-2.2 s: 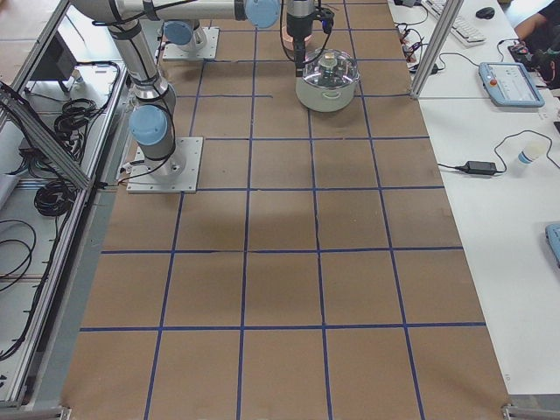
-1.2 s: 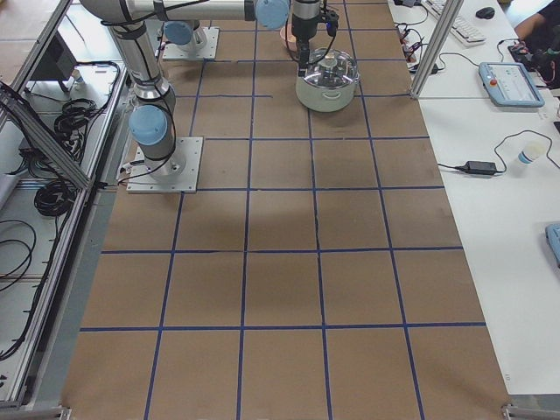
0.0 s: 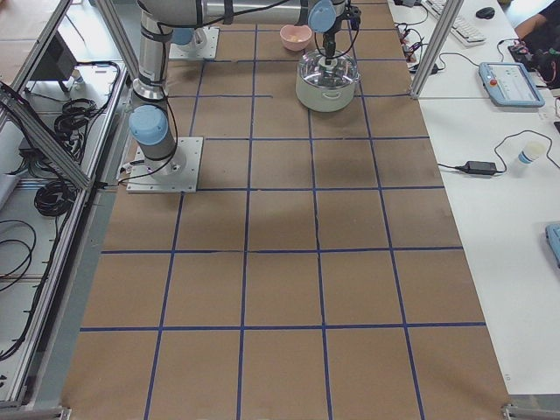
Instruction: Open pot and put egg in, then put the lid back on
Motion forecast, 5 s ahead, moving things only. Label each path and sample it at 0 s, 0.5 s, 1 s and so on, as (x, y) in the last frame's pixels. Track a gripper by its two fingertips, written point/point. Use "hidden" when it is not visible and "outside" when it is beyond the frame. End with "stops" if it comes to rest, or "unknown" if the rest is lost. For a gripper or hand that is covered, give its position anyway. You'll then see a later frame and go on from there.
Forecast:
glass pot lid: (328, 67) (328, 67) (328, 67) (328, 67) (328, 67) (328, 67) (328, 66) (324, 65) (319, 65) (312, 68) (307, 71)
right gripper: (329, 64)/(328, 56) (336, 64)/(335, 56) (340, 64)/(339, 56) (337, 65)/(336, 57) (334, 66)/(333, 58) (332, 66)/(331, 59) (332, 64)/(331, 59) (328, 62)/(327, 58) (322, 61)/(321, 57) (316, 65)/(315, 60) (310, 67)/(310, 63)
left gripper: outside outside outside outside outside (289, 25)/(305, 25) (289, 29)/(305, 32) (288, 31)/(304, 36) (287, 32)/(303, 38) stops

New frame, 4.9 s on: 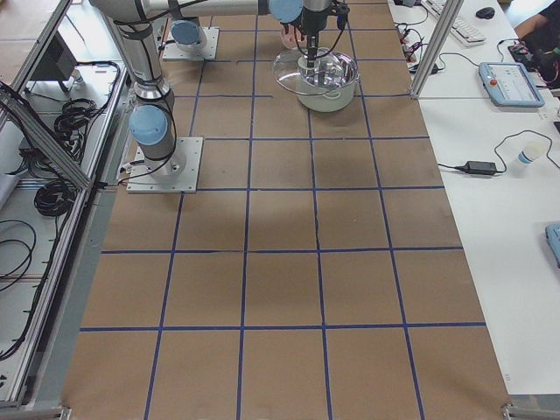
left gripper: (287, 34)/(303, 39) (288, 35)/(302, 41) (289, 37)/(301, 41) (291, 38)/(300, 41) (292, 39)/(300, 41) (293, 37)/(300, 39) (294, 34)/(301, 36) (298, 32)/(304, 34) (306, 30)/(312, 32) (314, 30)/(320, 32) (323, 43)/(330, 44)

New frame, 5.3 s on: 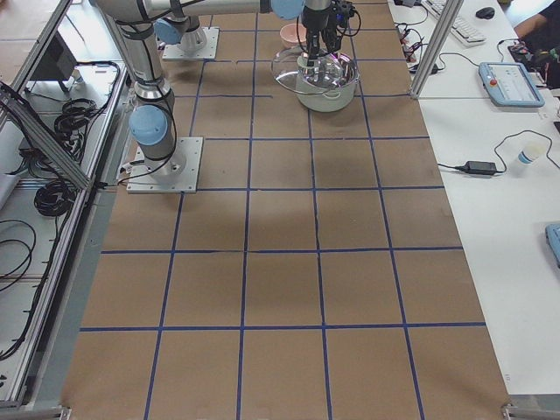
glass pot lid: (306, 69) (306, 70) (314, 72) (322, 73) (326, 68) (330, 63) (333, 59) (332, 61) (331, 63) stops
right gripper: (310, 66)/(310, 61) (310, 67)/(310, 62) (317, 69)/(317, 63) (325, 69)/(324, 64) (330, 64)/(329, 59) (334, 58)/(333, 54) (338, 55)/(337, 51) (337, 58)/(336, 53) (336, 60)/(335, 56) stops

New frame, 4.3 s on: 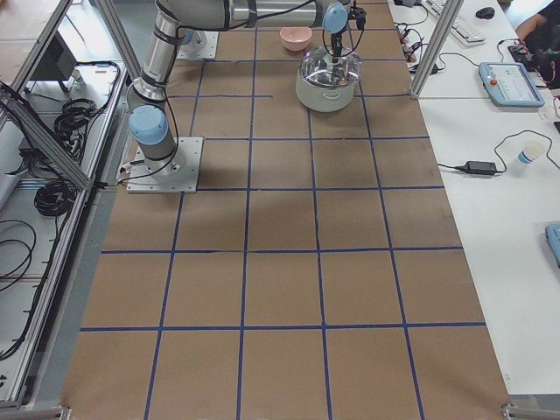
right gripper: (335, 62)/(334, 58) (334, 63)/(333, 59) (333, 64)/(332, 60) (332, 65)/(331, 60) (331, 66)/(330, 59) (325, 70)/(324, 62) (318, 73)/(318, 65) (312, 76)/(312, 67) stops

